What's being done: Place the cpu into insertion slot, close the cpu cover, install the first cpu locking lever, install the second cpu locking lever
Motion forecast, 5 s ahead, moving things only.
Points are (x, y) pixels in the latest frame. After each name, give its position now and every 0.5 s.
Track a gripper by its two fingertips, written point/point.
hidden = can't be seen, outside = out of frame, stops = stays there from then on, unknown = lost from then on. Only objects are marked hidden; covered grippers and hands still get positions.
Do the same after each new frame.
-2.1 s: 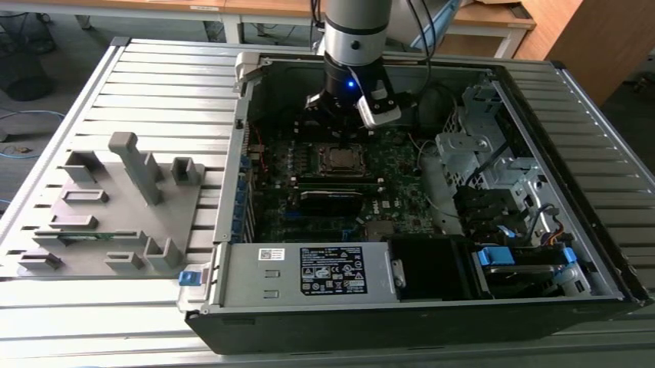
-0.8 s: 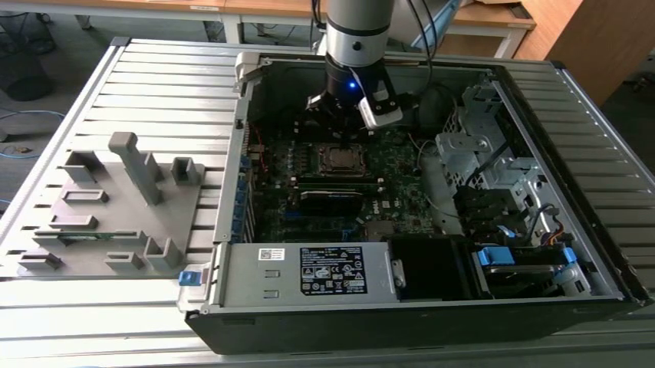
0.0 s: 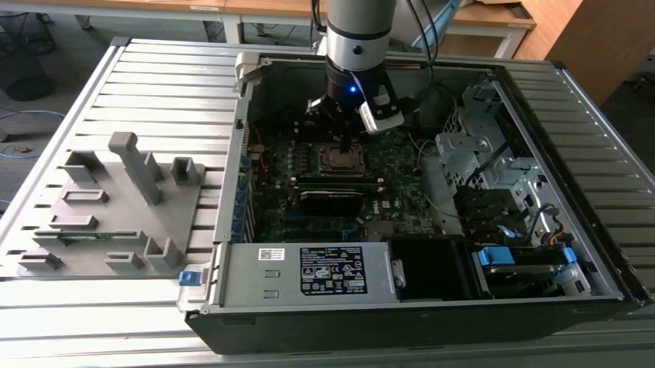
gripper: (348, 150)/(348, 150) (348, 149)/(348, 149) (348, 149)/(348, 149) (349, 151)/(348, 151) (349, 154)/(349, 154) (350, 157)/(349, 157) (350, 158)/(349, 158) (349, 161)/(349, 161) (347, 162)/(347, 162) (342, 163)/(342, 163) (341, 164)/(341, 164)

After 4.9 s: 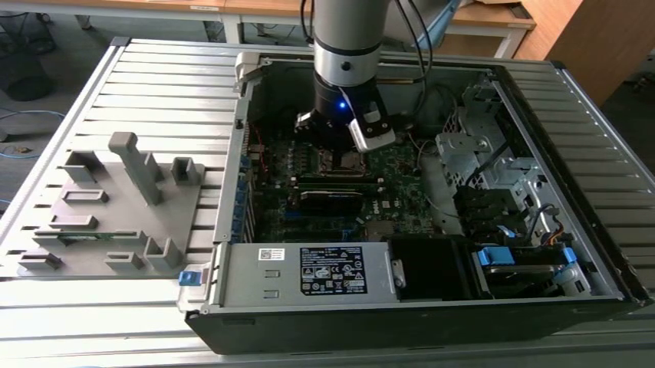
gripper: (341, 164)/(341, 164) (340, 165)/(340, 165) (340, 166)/(340, 166) (340, 166)/(340, 166) (340, 167)/(339, 167) (339, 169)/(339, 169) (338, 170)/(338, 170) (336, 172)/(335, 172) stops

